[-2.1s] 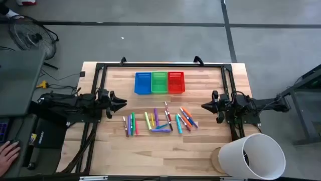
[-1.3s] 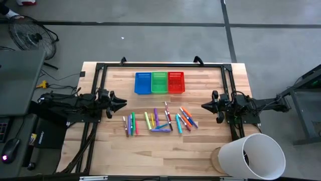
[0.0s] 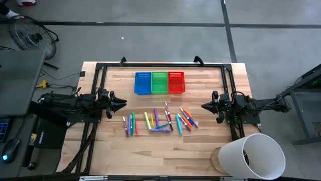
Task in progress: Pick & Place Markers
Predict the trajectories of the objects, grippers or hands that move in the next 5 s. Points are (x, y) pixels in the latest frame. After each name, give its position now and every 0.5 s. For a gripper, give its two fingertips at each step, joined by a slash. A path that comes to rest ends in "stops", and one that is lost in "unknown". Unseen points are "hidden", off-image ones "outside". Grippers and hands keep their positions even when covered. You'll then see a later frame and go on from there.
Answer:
robot's right gripper: (201, 107)/(201, 106) (201, 107)/(201, 106) (201, 107)/(201, 106) (201, 107)/(201, 106) (200, 106)/(200, 106) (197, 105)/(197, 105) (189, 104)/(189, 104) (186, 106)/(186, 106) (187, 107)/(187, 107) (191, 107)/(192, 106) (192, 109)/(195, 104)

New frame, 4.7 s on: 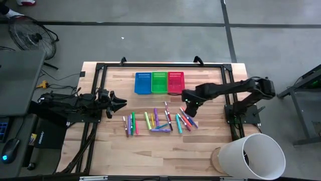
robot's right gripper: (192, 106)/(193, 103) (191, 111)/(194, 106) (189, 112)/(192, 108) (188, 112)/(191, 108) (187, 113)/(190, 109) (186, 114)/(189, 110) (187, 114)/(188, 110) (187, 113)/(187, 112) (187, 113)/(187, 112) (186, 110)/(186, 109) (179, 103)/(179, 102)

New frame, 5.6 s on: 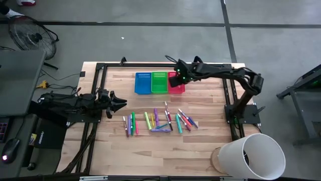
robot's right gripper: (177, 82)/(178, 82) (174, 86)/(176, 85) (174, 86)/(175, 85) (171, 86)/(172, 85) (170, 93)/(171, 92) (179, 104)/(180, 102) (190, 113)/(191, 111) (200, 124)/(202, 120) (204, 128)/(208, 124) (200, 127)/(204, 123) (197, 126)/(200, 122)

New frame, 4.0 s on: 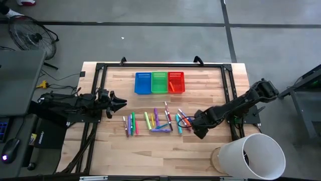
robot's right gripper: (204, 128)/(208, 124) (200, 127)/(204, 123) (197, 126)/(200, 122) (195, 127)/(198, 123) (194, 124)/(198, 121) (195, 124)/(198, 120) (195, 124)/(197, 122) (196, 123)/(197, 123) (197, 123)/(197, 122) (197, 122)/(198, 122) (192, 118)/(192, 117)

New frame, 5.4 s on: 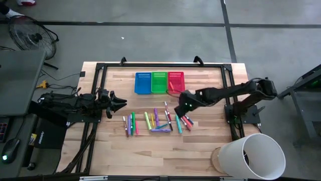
robot's right gripper: (181, 109)/(182, 108) (173, 91)/(174, 90) (175, 86)/(176, 86) (175, 87)/(176, 87) (174, 87)/(176, 86) (170, 85)/(175, 84) (171, 95)/(175, 93) (172, 109)/(176, 106) (182, 113)/(185, 110) stops

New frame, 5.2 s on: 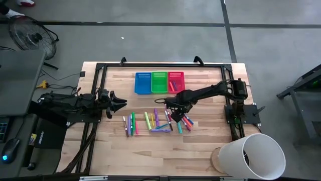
blue and white marker: (186, 117) (186, 117) (186, 116) (186, 116) (187, 116) (182, 110) (177, 103) (172, 97) (163, 86) (161, 83) (161, 83)
robot's right gripper: (182, 114)/(185, 110) (182, 113)/(185, 110) (181, 115)/(184, 112) (182, 114)/(183, 113) (183, 114)/(183, 114) (184, 113)/(184, 112) (181, 107)/(181, 106) (168, 92)/(169, 92) (160, 80)/(160, 80) stops

